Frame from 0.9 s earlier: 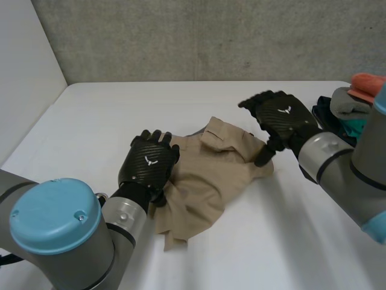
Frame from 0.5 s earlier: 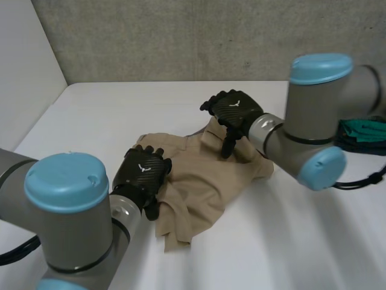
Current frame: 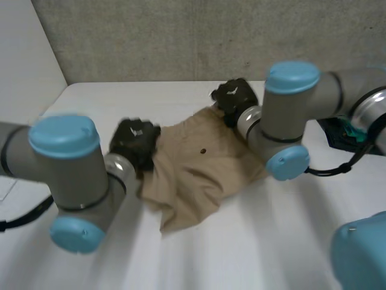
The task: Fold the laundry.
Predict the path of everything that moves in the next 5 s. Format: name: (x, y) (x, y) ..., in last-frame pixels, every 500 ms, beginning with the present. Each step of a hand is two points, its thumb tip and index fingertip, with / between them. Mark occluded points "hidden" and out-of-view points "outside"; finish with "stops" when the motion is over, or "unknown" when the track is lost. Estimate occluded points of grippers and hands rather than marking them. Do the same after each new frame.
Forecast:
tan shorts: (198, 166) (236, 173) (241, 178) (246, 183) (233, 164) (213, 86) (196, 81) (195, 124) (190, 149) stops
left robot hand: (148, 169)/(158, 130) (163, 142)/(174, 123) (156, 174)/(165, 139) (150, 206)/(156, 156) (147, 188)/(147, 149) (97, 47)/(95, 17) outside (117, 151)/(123, 135) (106, 178)/(121, 125) (113, 218)/(130, 168) (116, 197)/(128, 165)
right robot hand: (230, 125)/(214, 101) (332, 196)/(308, 167) (304, 181)/(271, 149) (276, 166)/(235, 130) (270, 142)/(246, 123) (307, 44)/(295, 16) (273, 51)/(266, 22) (252, 149)/(237, 119) (262, 175)/(239, 126) (263, 182)/(234, 146) (264, 175)/(240, 147)

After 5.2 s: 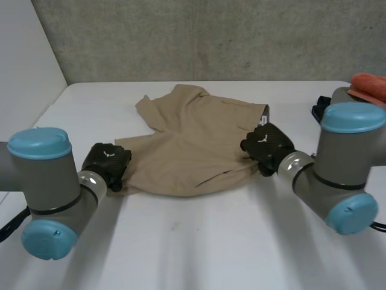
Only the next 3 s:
tan shorts: (191, 146) (204, 163) (215, 157) (208, 192) (204, 184) (199, 166) (195, 147)
left robot hand: (117, 189)/(127, 163) (119, 208)/(136, 176) (125, 219)/(145, 179) (102, 256)/(138, 220) (100, 243)/(133, 211) (104, 217)/(128, 189) (107, 192)/(124, 167)
right robot hand: (264, 173)/(243, 147) (278, 185)/(261, 157) (285, 175)/(275, 155) (304, 242)/(269, 217) (298, 235)/(263, 209) (286, 211)/(258, 183) (273, 186)/(252, 157)

